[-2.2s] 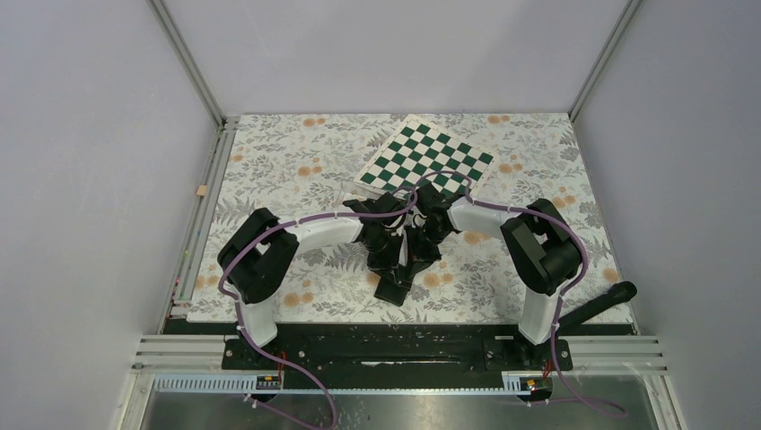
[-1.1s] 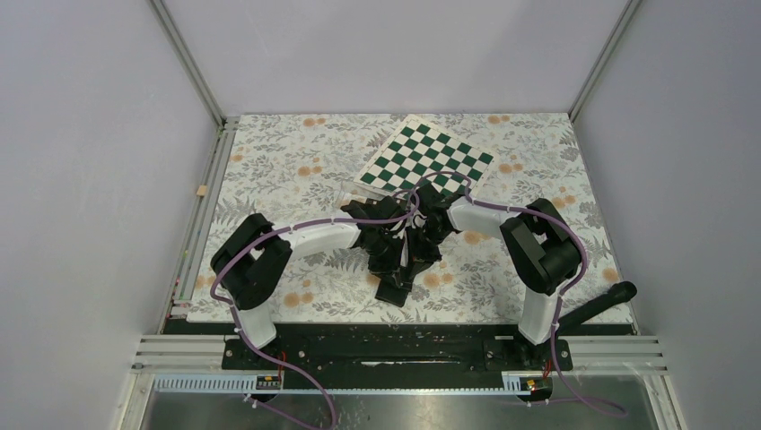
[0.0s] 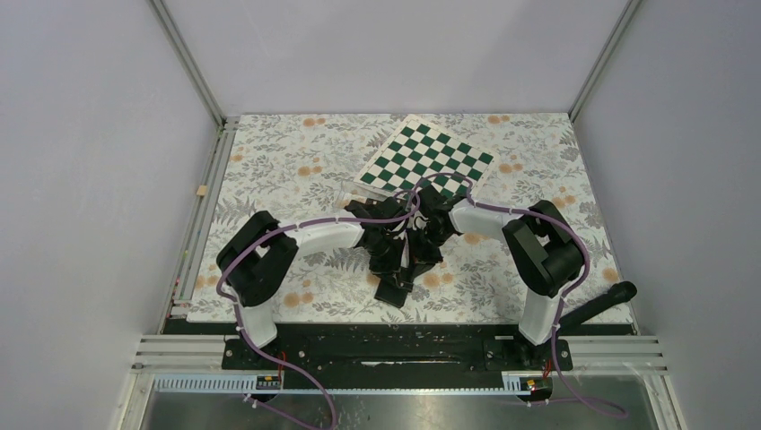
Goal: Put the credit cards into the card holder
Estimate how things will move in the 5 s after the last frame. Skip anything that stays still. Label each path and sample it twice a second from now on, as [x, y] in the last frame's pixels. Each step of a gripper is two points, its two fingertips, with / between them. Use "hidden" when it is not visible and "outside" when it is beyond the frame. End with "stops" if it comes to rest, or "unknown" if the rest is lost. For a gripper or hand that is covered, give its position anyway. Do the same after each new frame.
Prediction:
robot's right gripper: [409, 278]/[409, 278] [408, 276]/[408, 276] [407, 276]/[407, 276] [399, 271]/[399, 271] [399, 280]/[399, 280] [399, 280]/[399, 280] [400, 280]/[400, 280] [396, 279]/[396, 279] [396, 282]/[396, 282] [393, 280]/[393, 280] [392, 277]/[392, 277]

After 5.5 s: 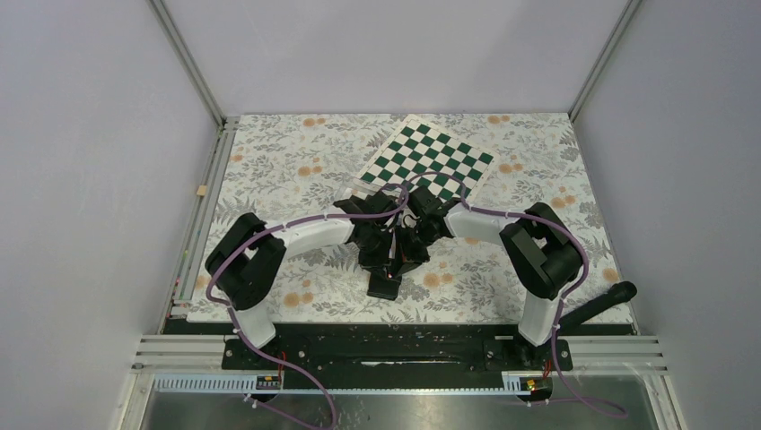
robot's left gripper: [387, 277]/[387, 277] [381, 276]/[387, 277] [382, 273]/[388, 274] [387, 268]/[388, 268] [377, 256]/[390, 255] [377, 245]/[389, 243] [370, 238]/[386, 234] [369, 243]/[386, 239] [381, 269]/[388, 269] [386, 275]/[389, 275] [387, 276]/[388, 276]

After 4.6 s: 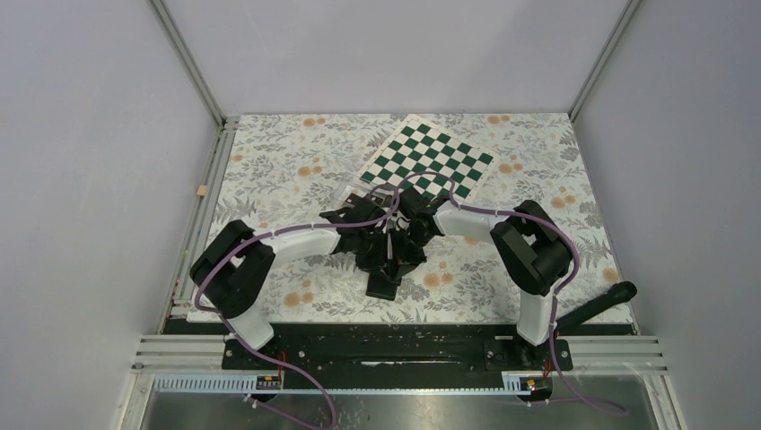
robot's left gripper: [387, 275]/[389, 275] [388, 277]/[388, 277] [382, 276]/[390, 277] [370, 257]/[393, 260] [357, 246]/[383, 239] [364, 265]/[385, 263] [369, 277]/[388, 277] [370, 277]/[387, 276] stops
robot's right gripper: [393, 279]/[393, 279] [395, 279]/[395, 279] [397, 282]/[397, 282] [388, 270]/[388, 270] [382, 268]/[382, 268] [390, 262]/[390, 262] [402, 278]/[402, 278] [391, 273]/[391, 273] stops

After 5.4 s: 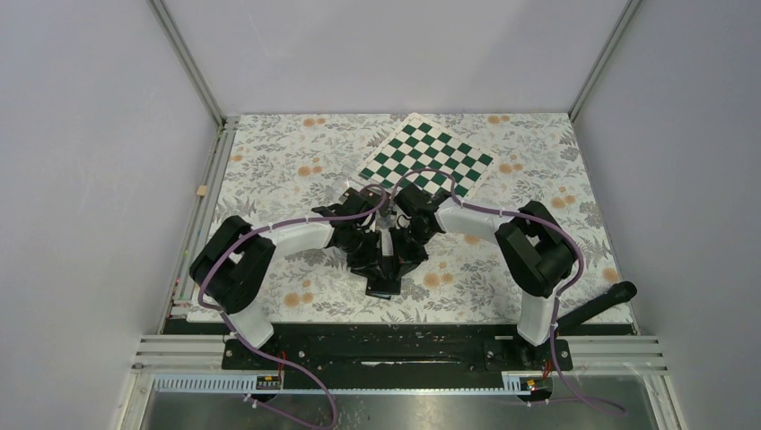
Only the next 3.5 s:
robot's left gripper: [377, 278]/[385, 277] [377, 278]/[383, 277] [377, 279]/[382, 279] [377, 279]/[382, 279] [373, 272]/[387, 272] [356, 241]/[384, 239] [337, 237]/[364, 226] [300, 220]/[328, 209]
robot's right gripper: [395, 277]/[395, 277] [395, 279]/[395, 279] [394, 280]/[394, 280] [394, 281]/[394, 281] [395, 280]/[395, 280] [391, 281]/[391, 281] [382, 264]/[386, 264] [435, 224]/[464, 227]

